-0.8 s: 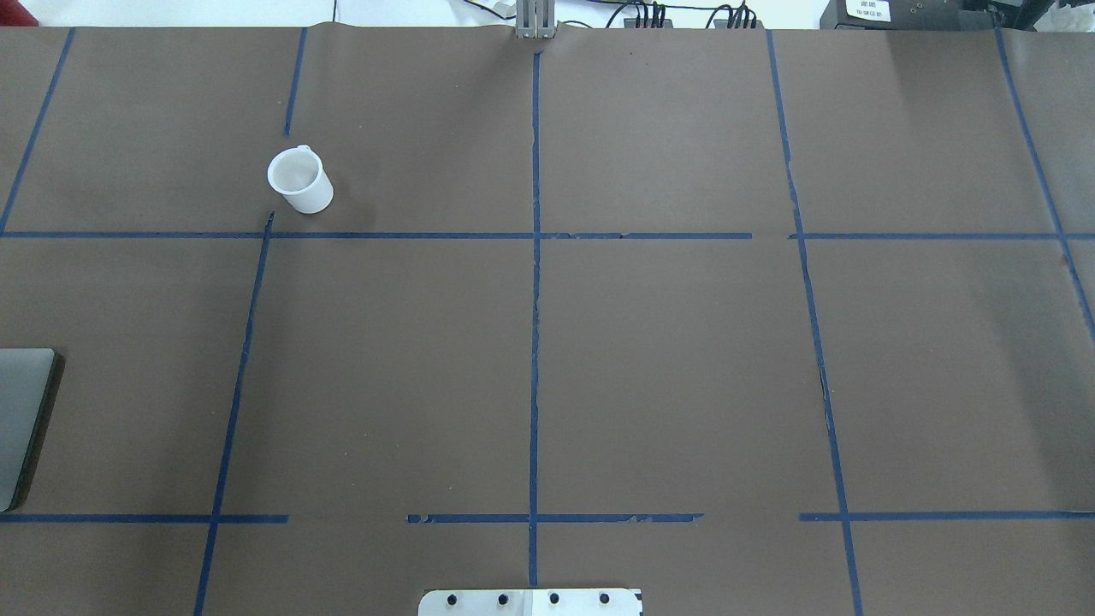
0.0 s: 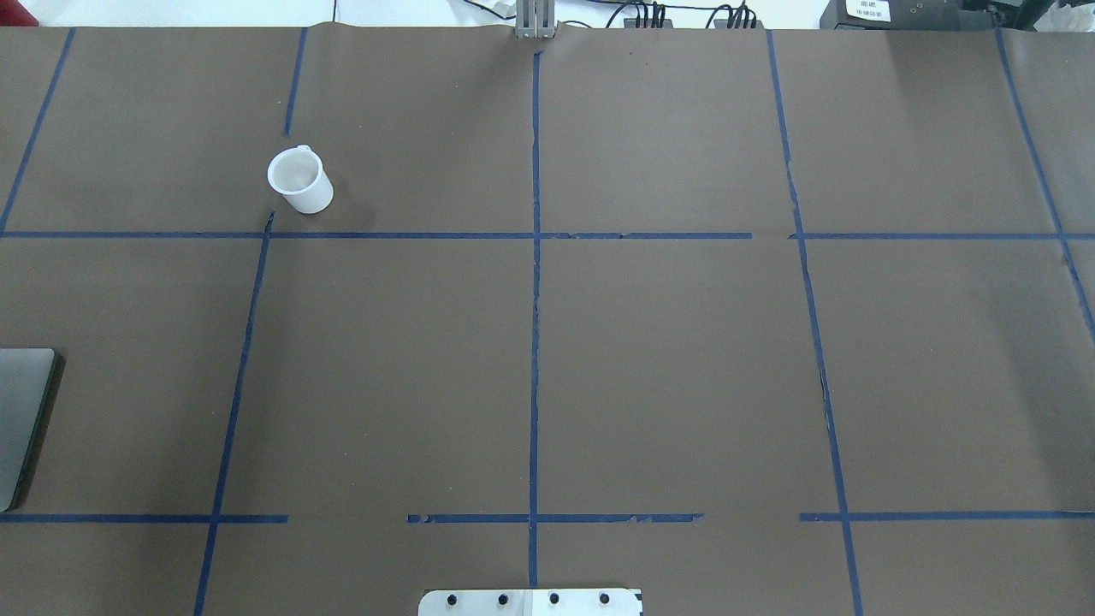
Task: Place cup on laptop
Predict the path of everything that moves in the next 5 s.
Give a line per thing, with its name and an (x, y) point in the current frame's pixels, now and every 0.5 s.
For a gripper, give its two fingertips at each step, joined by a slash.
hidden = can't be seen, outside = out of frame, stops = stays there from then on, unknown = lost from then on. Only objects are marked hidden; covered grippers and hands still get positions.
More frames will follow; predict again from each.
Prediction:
robot's left gripper: outside outside (134, 145)/(193, 149) (241, 124)/(300, 121) (281, 140)/(337, 136) (290, 164)/(341, 161) (306, 170)/(328, 168) (301, 148)/(311, 147) (221, 118)/(232, 117) (57, 157)/(69, 158) outside

